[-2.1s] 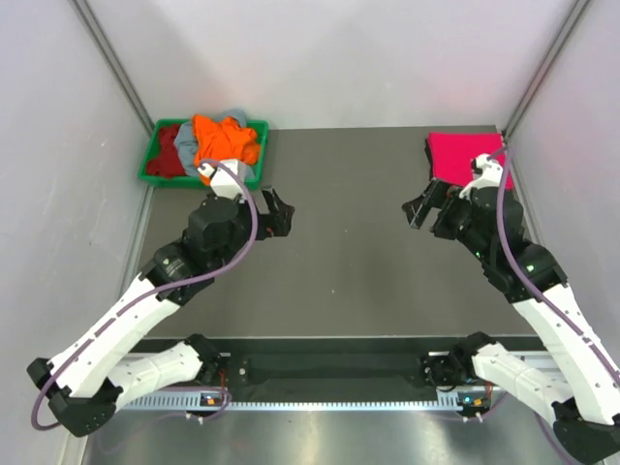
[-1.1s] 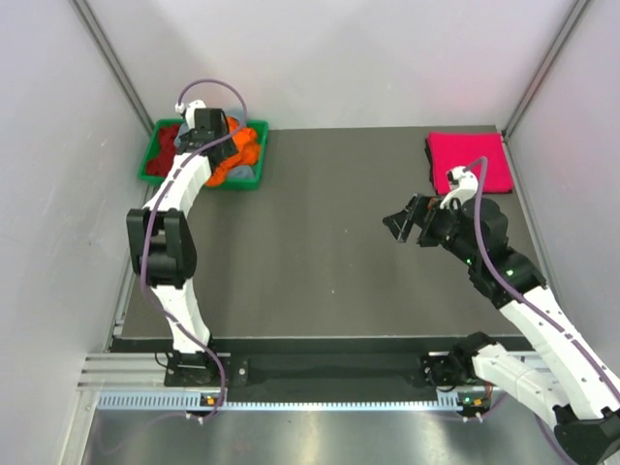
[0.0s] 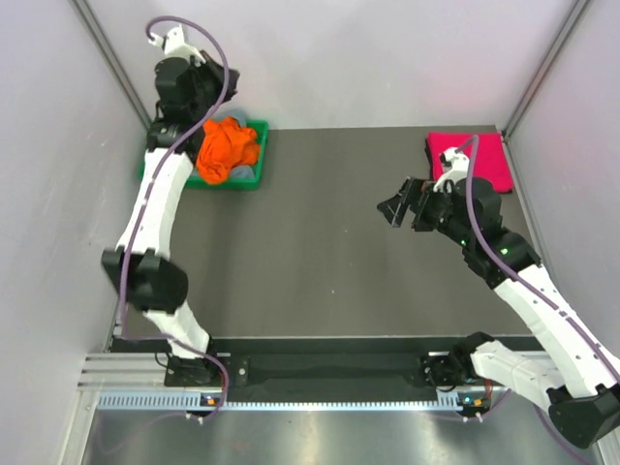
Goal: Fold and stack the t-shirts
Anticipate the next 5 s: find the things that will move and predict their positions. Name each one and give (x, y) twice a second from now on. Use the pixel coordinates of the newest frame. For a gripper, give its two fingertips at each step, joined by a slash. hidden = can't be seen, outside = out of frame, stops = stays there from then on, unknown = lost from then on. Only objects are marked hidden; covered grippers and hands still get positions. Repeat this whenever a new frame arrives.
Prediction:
orange t-shirt: (224, 145) (224, 145) (224, 145) (224, 145) (224, 145) (225, 144) (248, 156) (329, 276) (328, 310) (328, 310) (331, 303)
robot's left gripper: (237, 74)/(237, 74) (218, 131)/(240, 122) (218, 158)/(236, 151) (216, 169)/(233, 164) (208, 165)/(227, 160) (219, 167)/(219, 167) (254, 93)/(254, 93) (280, 246)/(280, 246) (260, 261)/(274, 257) (268, 282)/(280, 276) (283, 271)/(283, 271)
robot's right gripper: (380, 204)/(410, 205) (390, 205)/(421, 206) (387, 208)/(419, 209) (386, 204)/(420, 206) (386, 204)/(419, 206) (383, 204)/(415, 205) (384, 196)/(416, 199) (399, 232)/(428, 240) (388, 294)/(406, 302) (364, 293)/(380, 294) (360, 273)/(368, 272)

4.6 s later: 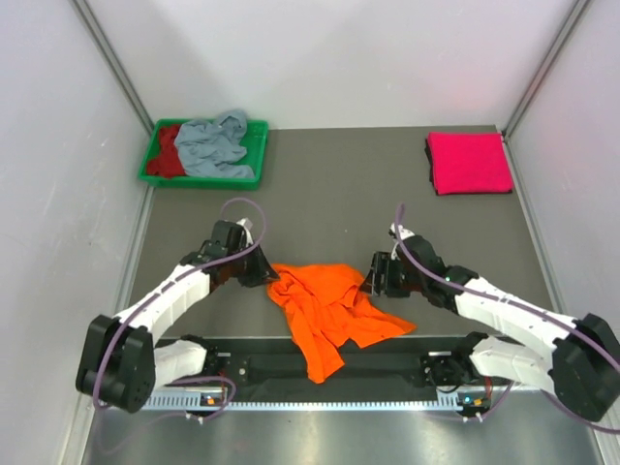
orange t-shirt: (328, 310) (331, 301) (334, 274) (335, 239) (335, 239) (335, 239) (336, 239) (341, 233) (346, 232) (347, 241) (346, 243)
robot's left gripper: (276, 279)/(279, 278) (286, 265)/(286, 265) (309, 187)/(309, 187) (269, 201)/(286, 198) (280, 248)/(294, 244) (293, 261)/(307, 257) (298, 269)/(316, 270) (302, 232)/(302, 232) (253, 187)/(253, 187) (262, 209)/(262, 209) (293, 180)/(295, 179)
robot's right gripper: (361, 287)/(378, 288) (362, 271)/(363, 271) (375, 187)/(375, 187) (369, 176)/(380, 178) (374, 304)/(384, 309) (364, 320)/(374, 326) (366, 324)/(368, 325) (392, 281)/(392, 281) (456, 250)/(456, 250) (450, 266)/(450, 266) (440, 273)/(440, 273)

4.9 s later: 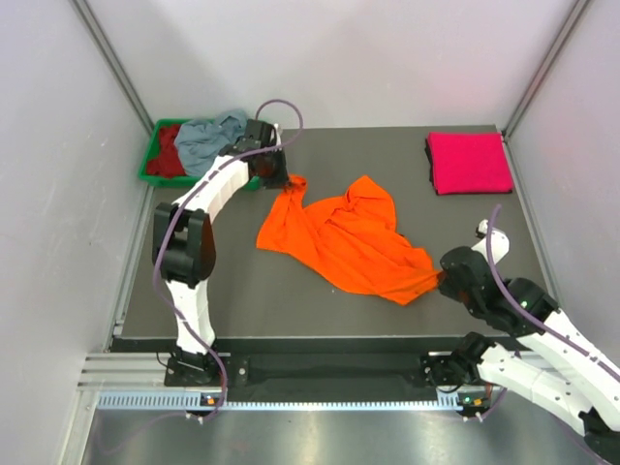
orange t-shirt: (346, 243) (347, 242) (348, 241) (347, 241) (343, 209) (333, 158) (331, 231) (333, 244) (333, 244) (333, 243) (332, 238)
robot's left gripper: (290, 186)/(290, 186) (265, 197)/(277, 194) (256, 243)/(267, 240) (261, 242)/(265, 240) (247, 163)/(247, 163) (210, 78)/(210, 78) (219, 243)/(219, 243) (222, 244)/(222, 244) (225, 245)/(225, 245) (226, 245)/(226, 245) (229, 238)/(229, 238)
robot's right gripper: (442, 274)/(442, 274) (433, 267)/(433, 267) (425, 267)/(425, 267) (427, 268)/(427, 268) (432, 218)/(432, 218) (468, 85)/(468, 85) (427, 294)/(434, 299) (423, 305)/(431, 310) (412, 309)/(420, 315) (417, 313)/(417, 313) (421, 294)/(421, 294)

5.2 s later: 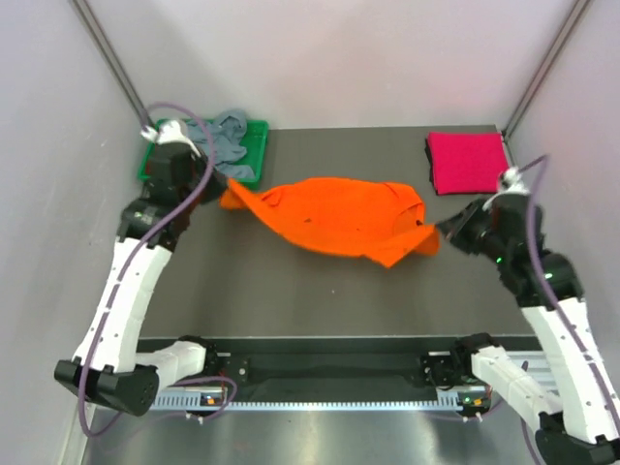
orange t-shirt: (339, 216) (347, 244) (344, 280) (340, 144) (343, 137) (334, 214) (332, 225) (332, 228) (332, 237) (332, 232) (331, 225)
robot's left gripper: (225, 177)/(225, 177) (183, 168)/(183, 168) (217, 170)/(217, 170) (227, 61)/(227, 61) (213, 132)/(213, 132) (216, 250)/(216, 250) (213, 274)/(213, 274) (210, 280)/(210, 280) (212, 285)/(212, 285) (218, 271)/(218, 271) (219, 243)/(219, 243)
robot's right gripper: (440, 220)/(440, 220) (555, 225)/(555, 225) (479, 166)/(479, 166) (452, 37)/(452, 37) (485, 120)/(485, 120) (439, 277)/(439, 277) (438, 296)/(438, 296) (445, 304)/(445, 304) (442, 309)/(442, 309) (432, 270)/(432, 270) (425, 233)/(425, 233)

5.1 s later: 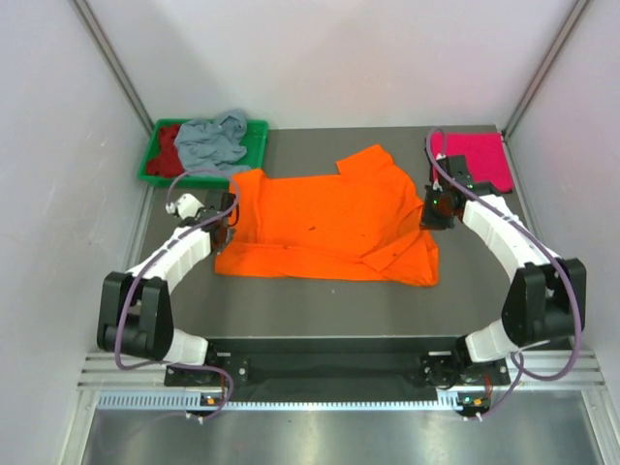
robot's left gripper: (219, 242)/(219, 242) (220, 236)/(220, 236) (222, 234)/(222, 234) (225, 230)/(226, 230) (217, 222)/(229, 212) (226, 253)/(238, 245) (218, 264)/(232, 253) (220, 279)/(233, 267) (219, 275)/(230, 263) (223, 269)/(225, 266) (222, 267)/(222, 267)
robot's right gripper: (424, 227)/(424, 227) (423, 213)/(423, 213) (414, 209)/(414, 209) (415, 209)/(415, 209) (405, 205)/(405, 205) (399, 204)/(399, 204) (390, 199)/(400, 199) (427, 254)/(437, 258) (431, 264)/(439, 270) (434, 263)/(441, 268) (444, 270)/(444, 270)

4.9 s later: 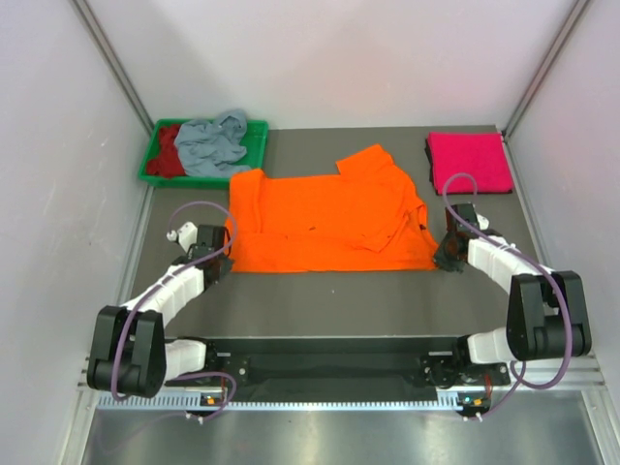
orange t-shirt: (330, 219) (334, 229) (335, 233) (335, 241) stops
robot's left gripper: (223, 268)/(223, 268) (222, 276)/(222, 276) (223, 288)/(223, 288) (221, 293)/(221, 293) (216, 287)/(223, 279) (240, 236)/(253, 227) (253, 245)/(261, 239) (223, 261)/(234, 251) (221, 269)/(231, 259) (222, 263)/(222, 262) (220, 259)/(220, 259)
robot's right gripper: (441, 266)/(441, 266) (447, 284)/(447, 284) (451, 288)/(451, 288) (452, 298)/(452, 298) (450, 288)/(457, 294) (415, 264)/(425, 275) (383, 269)/(392, 279) (381, 271)/(390, 281) (383, 271)/(390, 281) (390, 273)/(390, 273) (383, 256)/(383, 256)

